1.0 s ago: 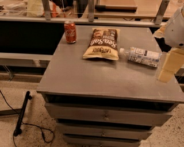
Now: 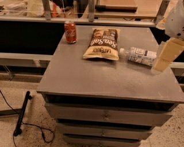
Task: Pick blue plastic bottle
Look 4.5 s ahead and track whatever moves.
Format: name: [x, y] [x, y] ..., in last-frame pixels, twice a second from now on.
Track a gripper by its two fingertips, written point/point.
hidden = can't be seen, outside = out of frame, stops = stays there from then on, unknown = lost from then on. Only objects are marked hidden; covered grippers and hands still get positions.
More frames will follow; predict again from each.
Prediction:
clear plastic bottle with blue-white label: [142, 57] [142, 57] [142, 57] [142, 57] [142, 57] [142, 56] [140, 54] [138, 47] [136, 41] [135, 35]
robot gripper: [155, 72]/[153, 35] [154, 65]/[152, 36] [152, 58]/[151, 37] [151, 55]/[150, 40] [150, 61]/[149, 45] [147, 63]/[146, 49] [141, 61]/[143, 50] [139, 54]/[139, 44] [137, 47]/[136, 38] [136, 42]/[135, 33]

